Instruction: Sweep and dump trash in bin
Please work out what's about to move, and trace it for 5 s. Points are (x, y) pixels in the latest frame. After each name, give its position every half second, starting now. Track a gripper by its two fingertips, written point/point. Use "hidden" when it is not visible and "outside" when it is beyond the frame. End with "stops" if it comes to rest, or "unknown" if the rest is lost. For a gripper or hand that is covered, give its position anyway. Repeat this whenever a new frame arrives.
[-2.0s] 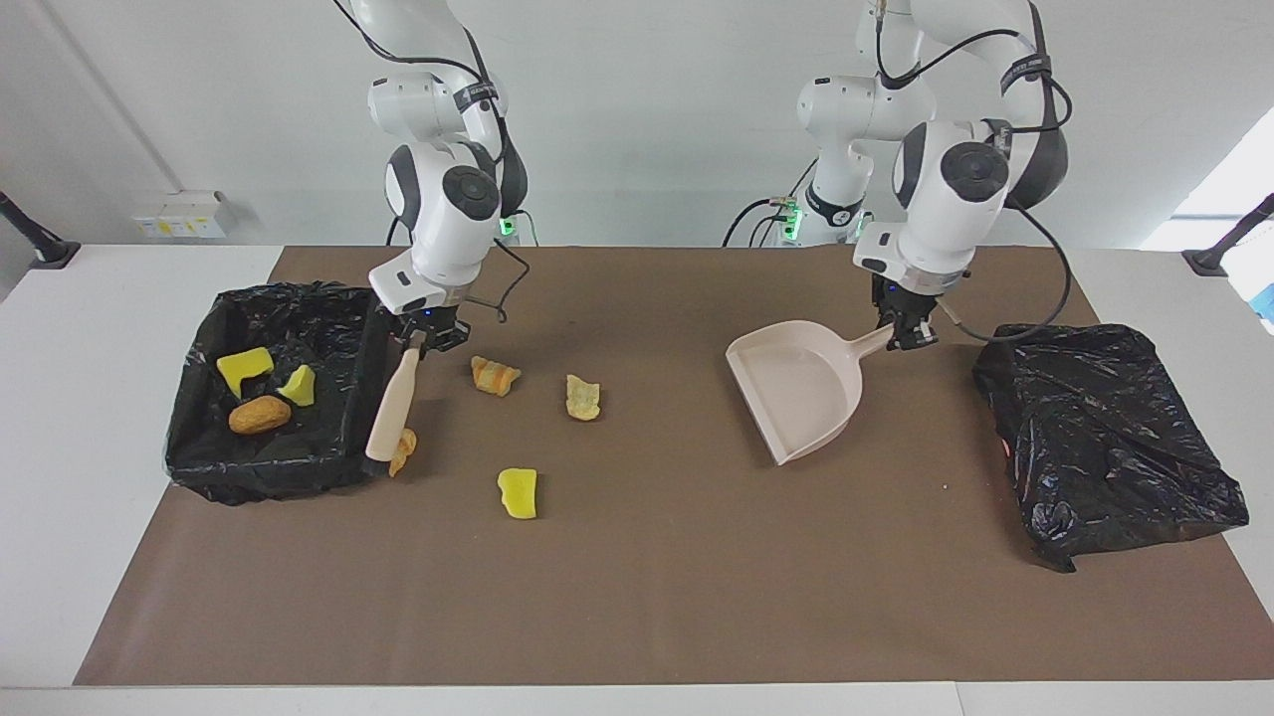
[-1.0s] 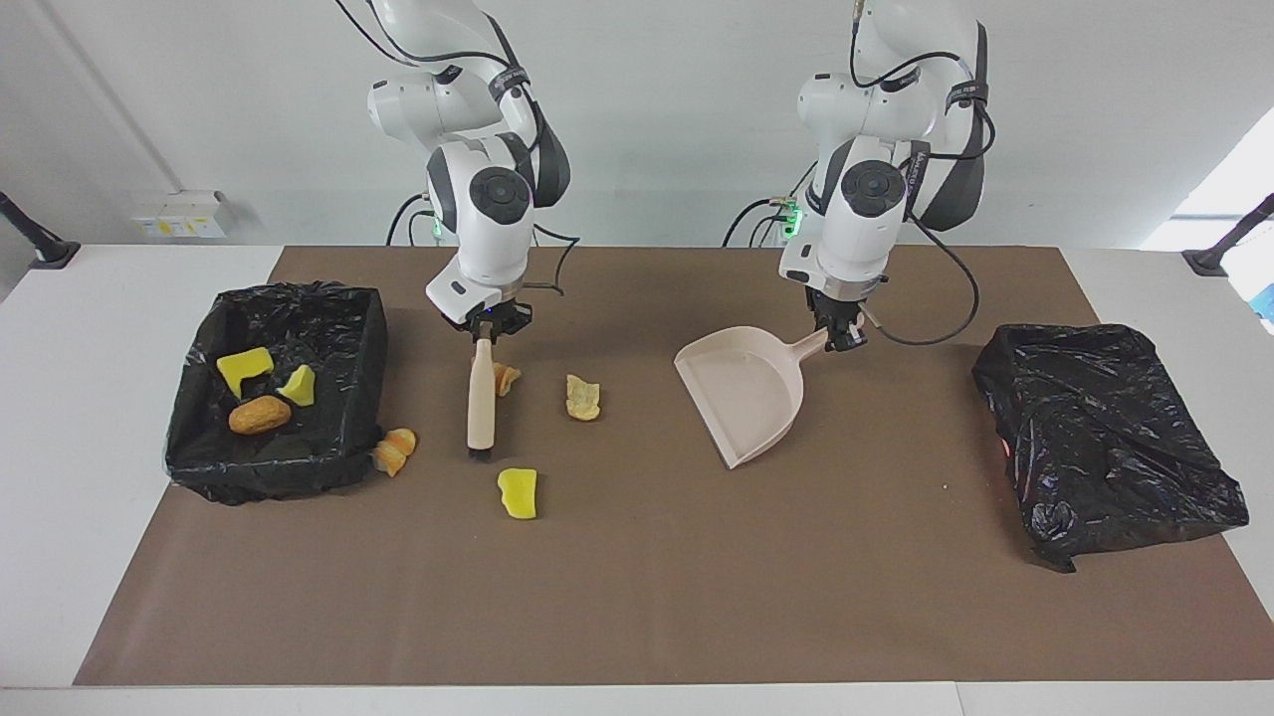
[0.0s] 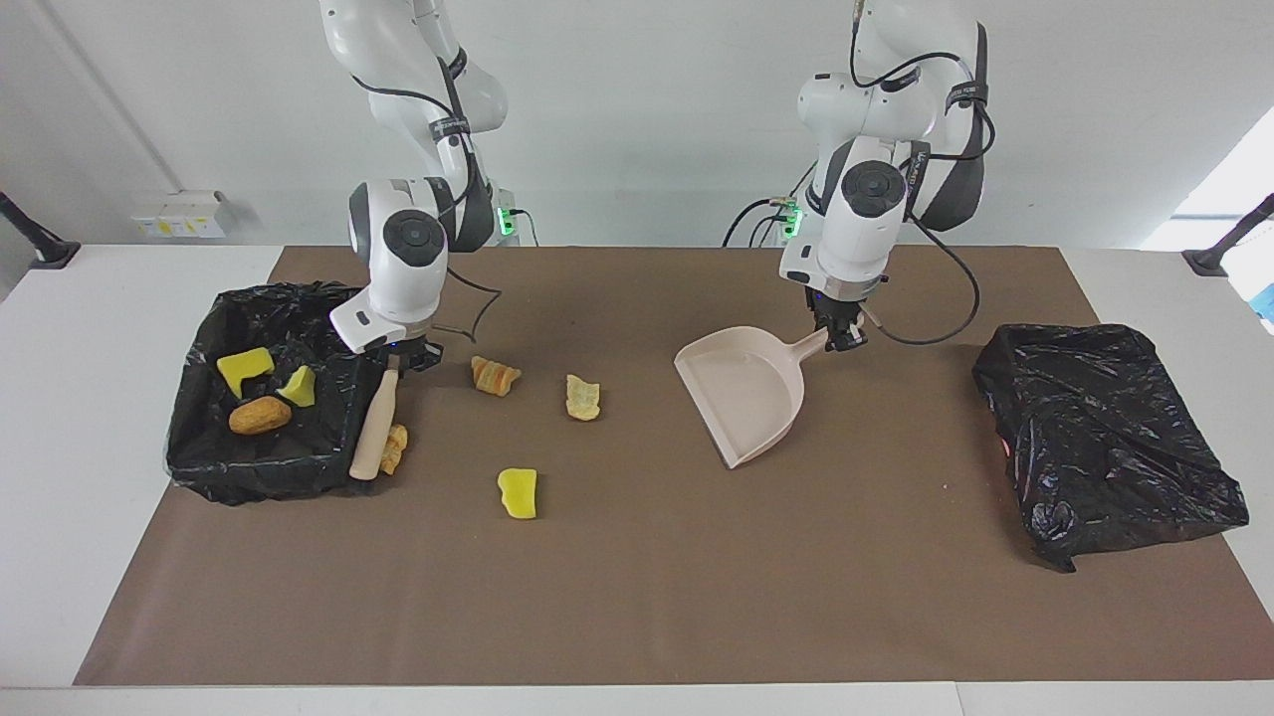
beige hand brush: (376, 422) (453, 410) (466, 398) (455, 376) (475, 371) (530, 384) (608, 379) (618, 369) (531, 400) (486, 453) (550, 447)
striped croissant piece: (494, 376) (494, 376) (494, 376) (494, 376) (513, 378) (567, 379) (640, 370) (669, 365) stops
small orange croissant piece: (392, 450) (464, 435) (509, 428) (522, 428) (522, 428) (561, 431) (634, 426) (662, 420) stops
pale bread piece: (581, 398) (581, 398) (581, 398) (581, 398) (581, 398) (604, 402) (662, 401) (698, 399) stops
yellow sponge piece: (517, 491) (517, 491) (517, 491) (517, 491) (517, 491) (517, 491) (517, 491) (517, 491) (517, 491) (517, 491) (581, 461)
robot's right gripper: (385, 371)/(400, 374) (443, 365)/(458, 367) (483, 339)/(498, 339) (442, 324)/(457, 325) (474, 320)/(488, 321) (534, 345)/(547, 346) (612, 331)/(625, 330) (643, 310)/(655, 309) (527, 344)/(542, 344) (439, 403)/(455, 401) (516, 397)/(530, 393)

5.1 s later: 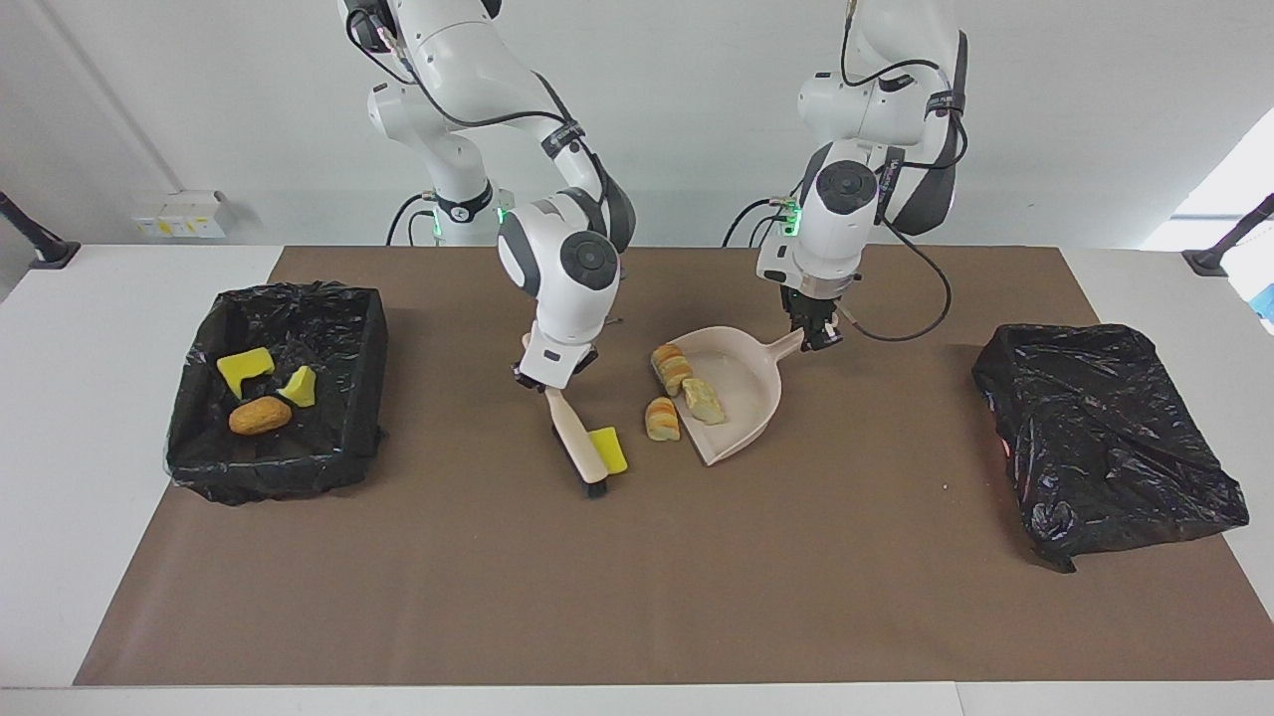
beige hand brush: (575, 438) (652, 398) (678, 380) (635, 356) (637, 315) (671, 299) (683, 300) stops
beige dustpan: (721, 390) (721, 390) (721, 390) (731, 391) (755, 388) (845, 378) (962, 361) (1061, 352) (1098, 347) stops
striped croissant piece: (671, 366) (693, 364) (717, 360) (726, 360) (746, 360) (829, 346) (943, 331) (1036, 322) (1071, 317) stops
small orange croissant piece: (661, 420) (709, 403) (730, 396) (739, 395) (763, 394) (853, 383) (970, 369) (1069, 358) (1106, 353) stops
pale bread piece: (703, 400) (738, 395) (754, 392) (765, 391) (791, 388) (882, 378) (1000, 364) (1102, 354) (1140, 349) stops
yellow sponge piece: (605, 450) (681, 411) (706, 400) (709, 402) (731, 402) (821, 391) (937, 375) (1035, 366) (1071, 359) stops
robot's left gripper: (796, 336)/(806, 349) (796, 336)/(806, 349) (796, 336)/(806, 349) (797, 336)/(807, 349) (824, 330)/(836, 343) (918, 310)/(933, 324) (1045, 296)/(1062, 310) (1140, 285)/(1160, 298) (1180, 276)/(1200, 289) stops
robot's right gripper: (542, 388)/(556, 384) (628, 347)/(641, 342) (652, 331)/(665, 327) (599, 289)/(614, 286) (613, 259)/(627, 257) (661, 256)/(674, 255) (668, 260)/(686, 259) (627, 244)/(678, 242) (520, 253)/(580, 243) (390, 290)/(459, 277) (303, 303)/(379, 297)

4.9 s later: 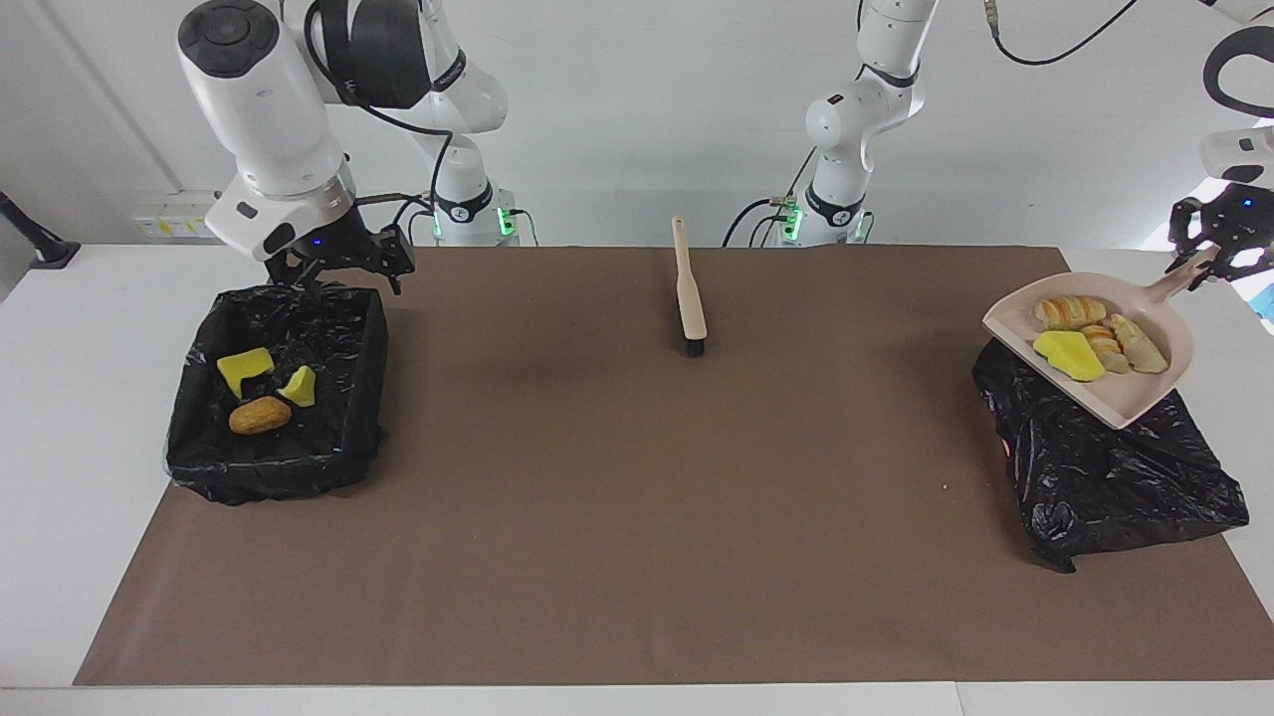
beige dustpan: (1095, 342) (1104, 342) (1112, 345) (1120, 348) (1161, 359) (1177, 353) (1185, 355) (1210, 351) (1181, 352) (1076, 359) (886, 372)
striped croissant piece: (1069, 312) (1078, 312) (1086, 315) (1094, 318) (1135, 327) (1130, 325) (1069, 344) (1039, 346) (1037, 346) hidden (1037, 346)
small orange croissant piece: (1103, 348) (1112, 348) (1120, 351) (1127, 354) (1167, 365) (1156, 364) (1075, 385) (1064, 384) (1065, 384) hidden (1065, 384)
pale bread piece: (1137, 342) (1146, 344) (1155, 347) (1163, 350) (1205, 361) (1199, 358) (1121, 399) (1107, 406) (1107, 406) hidden (1107, 406)
yellow sponge piece: (1069, 354) (1077, 354) (1083, 357) (1090, 360) (1128, 371) (1115, 372) (1071, 403) (1072, 402) (1073, 402) hidden (1073, 402)
robot's left gripper: (1177, 272)/(1197, 285) (1187, 271)/(1207, 284) (1185, 273)/(1205, 287) (1205, 277)/(1226, 290) (1258, 289)/outside outside outside outside outside (1152, 247)/(1178, 259) (895, 264)/(918, 270)
robot's right gripper: (317, 298)/(392, 291) (294, 297)/(366, 292) (292, 258)/(362, 260) stops

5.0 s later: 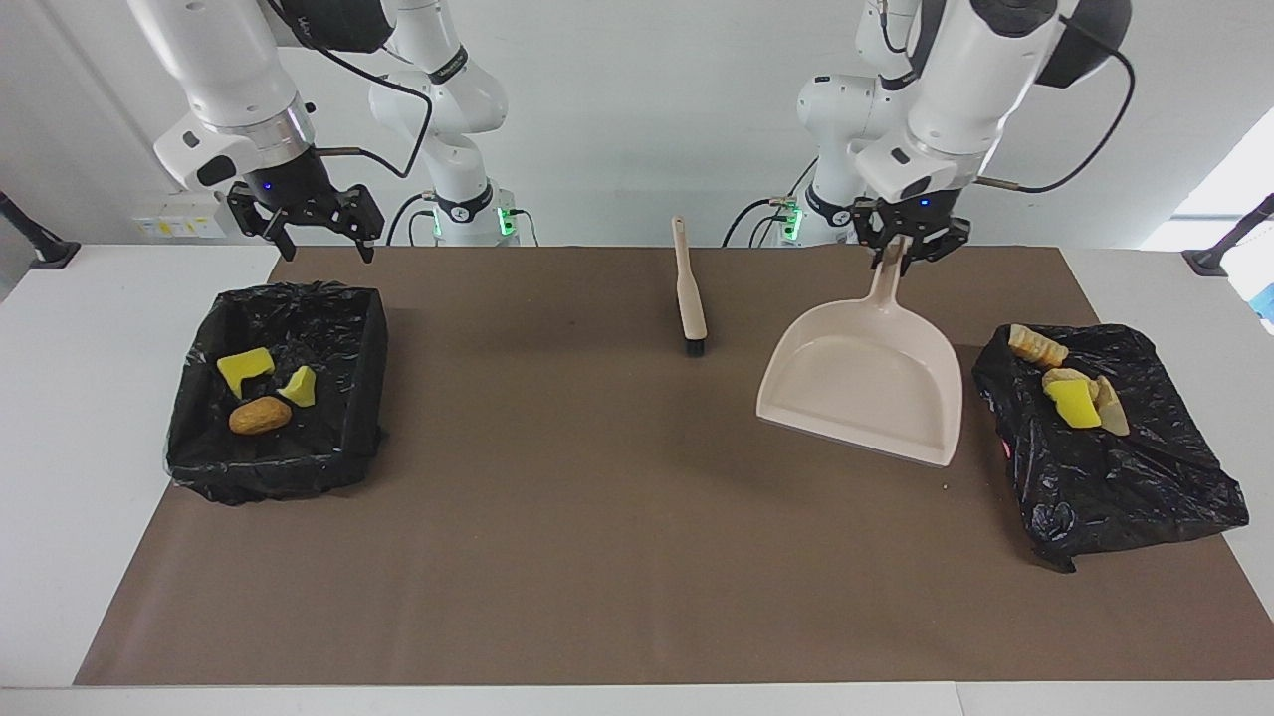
beige dustpan: (866, 374) (721, 410) (672, 452) (659, 453) stops
robot's left gripper: (876, 267)/(899, 272) (730, 306)/(750, 311) (686, 358)/(705, 363) (672, 364)/(690, 369) (669, 375)/(687, 379) (665, 368)/(710, 375) (759, 346)/(816, 348) (882, 298)/(942, 306) (947, 272)/(1011, 280) (982, 228)/(1049, 233) (993, 243)/(1062, 245)

